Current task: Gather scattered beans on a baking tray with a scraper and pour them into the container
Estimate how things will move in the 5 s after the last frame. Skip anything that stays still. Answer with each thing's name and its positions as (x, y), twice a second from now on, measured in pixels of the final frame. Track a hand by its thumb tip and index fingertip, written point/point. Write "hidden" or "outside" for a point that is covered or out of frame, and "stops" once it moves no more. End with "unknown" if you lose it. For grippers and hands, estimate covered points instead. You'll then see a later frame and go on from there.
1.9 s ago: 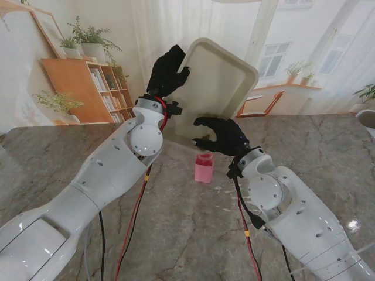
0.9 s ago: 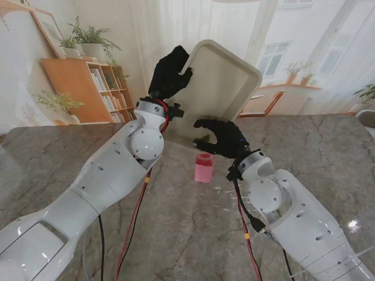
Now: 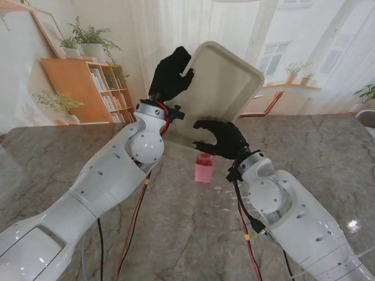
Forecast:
beige baking tray: (209, 98) (210, 98) (211, 98) (199, 92) (182, 86) (157, 92) (139, 121) (144, 153) (151, 176) (154, 189) (152, 191)
left robot hand: (193, 70)/(190, 56) (194, 70)/(192, 56) (195, 70)/(193, 56) (182, 63)/(179, 48) (165, 57)/(160, 42) (137, 64)/(132, 49) (120, 94)/(113, 81) (124, 129)/(117, 117) (133, 153)/(125, 143) (138, 163)/(127, 153) (138, 162)/(125, 148)
right robot hand: (193, 145)/(193, 127) (193, 145)/(194, 127) (193, 145)/(195, 126) (192, 141)/(195, 123) (192, 138)/(195, 120) (195, 136)/(198, 118) (197, 134)/(201, 116) (193, 138)/(197, 120) (191, 142)/(196, 124) (191, 145)/(195, 128) (192, 147)/(196, 130)

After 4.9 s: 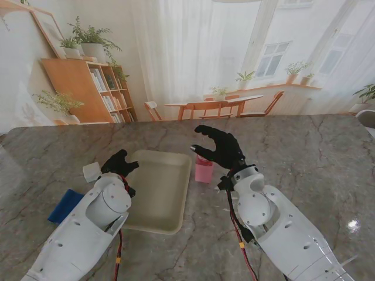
pink square bottle: (204, 167) (204, 167) (204, 167) (204, 167) (204, 167) (204, 167) (204, 167) (202, 166) (205, 164) (206, 153) (202, 153)
left robot hand: (138, 164)/(125, 151) (138, 154)/(127, 131) (137, 175)/(130, 153) (136, 180)/(128, 158) (134, 181)/(127, 160) (136, 182)/(128, 162) (137, 183)/(129, 162) (137, 183)/(128, 163) (135, 184)/(128, 163) (130, 183)/(122, 162) (104, 180)/(96, 158)
right robot hand: (191, 148)/(195, 130) (196, 147)/(199, 128) (205, 153)/(210, 131) (214, 161)/(222, 133) (212, 168)/(217, 138) (205, 172)/(207, 145) (204, 173)/(206, 148) (202, 171)/(207, 149) (204, 168)/(212, 147) (203, 159)/(216, 136) (198, 164)/(210, 135)

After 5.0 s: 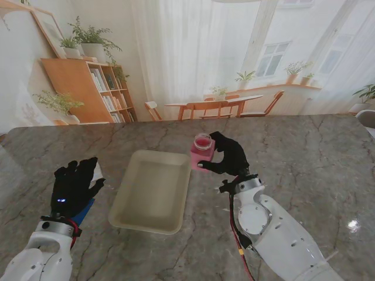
pink square bottle: (202, 153) (196, 161) (193, 164) (193, 164) (193, 164) (194, 165) (192, 165) (185, 163) (180, 162) (182, 164) (182, 165)
white square cap: (92, 172) (92, 172) (92, 172) (93, 172) (92, 173) (92, 172) (96, 162) (125, 158) (151, 155) (165, 157) (171, 161)
left robot hand: (104, 180)/(96, 158) (83, 185)/(76, 161) (94, 183)/(90, 155) (96, 183)/(93, 158) (96, 182)/(96, 161) (95, 183)/(96, 158) (101, 175)/(98, 147) (130, 173)/(127, 141) (158, 172)/(154, 138) (171, 175)/(169, 140) (175, 178)/(175, 143)
right robot hand: (198, 164)/(210, 135) (193, 173)/(203, 143) (190, 176)/(200, 145) (190, 176)/(199, 145) (189, 176)/(199, 145) (190, 176)/(200, 146) (188, 177)/(197, 146) (182, 176)/(188, 146) (178, 176)/(180, 146) (178, 180)/(179, 150) (178, 181)/(180, 149)

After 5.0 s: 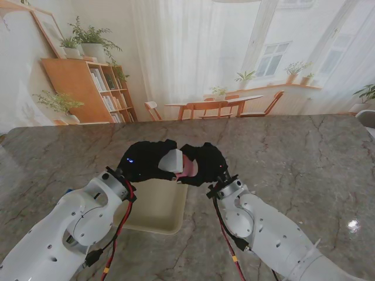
left robot hand: (175, 178)/(175, 143) (176, 177)/(176, 144) (177, 177)/(176, 144) (177, 177)/(176, 144) (178, 177)/(178, 145) (180, 177)/(182, 146) (174, 178)/(185, 149) (177, 171)/(174, 137) (180, 165)/(166, 128) (182, 169)/(175, 139) (180, 174)/(182, 150)

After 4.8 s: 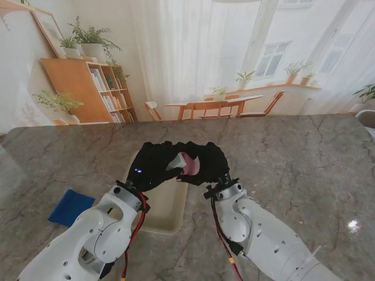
left robot hand: (183, 171)/(180, 145) (177, 179)/(186, 156) (186, 190)/(197, 148) (182, 164)/(173, 131) (184, 167)/(178, 142) (181, 173)/(189, 152) (180, 176)/(190, 150) (185, 172)/(183, 137) (184, 170)/(187, 146) (180, 174)/(196, 158) (183, 177)/(195, 156)

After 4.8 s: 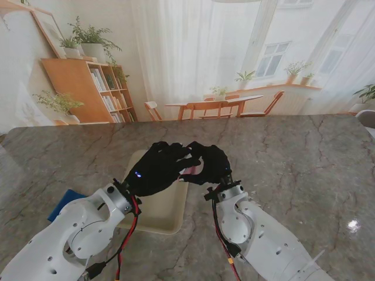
white square cap: (176, 162) (176, 160) (177, 160) (178, 161) (177, 161) (176, 160) (176, 159) (176, 160) (177, 160) (178, 156) (186, 150)
left robot hand: (178, 176)/(200, 162) (189, 179)/(189, 147) (189, 170)/(187, 142) (185, 172)/(194, 151) (185, 177)/(199, 153) (189, 182)/(200, 148) (185, 183)/(183, 143) (180, 173)/(185, 145) (183, 179)/(189, 146) (173, 171)/(168, 128) (156, 173)/(145, 130)
right robot hand: (180, 179)/(186, 148) (179, 179)/(184, 147) (179, 179)/(183, 146) (179, 180)/(184, 148) (179, 180)/(185, 148) (178, 177)/(185, 147) (179, 177)/(184, 146) (179, 179)/(185, 147) (179, 179)/(186, 147) (180, 176)/(189, 144) (186, 172)/(197, 140)

